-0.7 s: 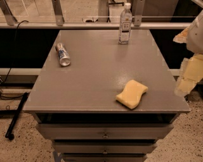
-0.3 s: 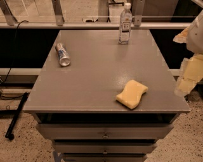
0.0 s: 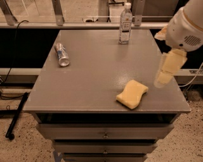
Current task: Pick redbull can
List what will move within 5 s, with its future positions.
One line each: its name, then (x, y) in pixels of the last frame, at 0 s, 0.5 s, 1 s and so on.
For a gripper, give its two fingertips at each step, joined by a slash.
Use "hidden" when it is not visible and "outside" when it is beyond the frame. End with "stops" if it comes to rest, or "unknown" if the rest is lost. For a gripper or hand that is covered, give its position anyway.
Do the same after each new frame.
silver and blue Red Bull can: (62, 55) (62, 55) (62, 55) (62, 55) (62, 55) (62, 55) (62, 55) (62, 55) (62, 55) (62, 52) (60, 45)
robot gripper: (158, 85)/(155, 37) (123, 74)/(123, 32) (108, 70)/(110, 30) (95, 69)/(101, 31) (73, 67)/(85, 34) (58, 65)/(73, 36) (52, 63)/(69, 40) (49, 63)/(67, 44) (49, 63)/(67, 48) (52, 61)/(68, 49) (53, 52)/(64, 42)

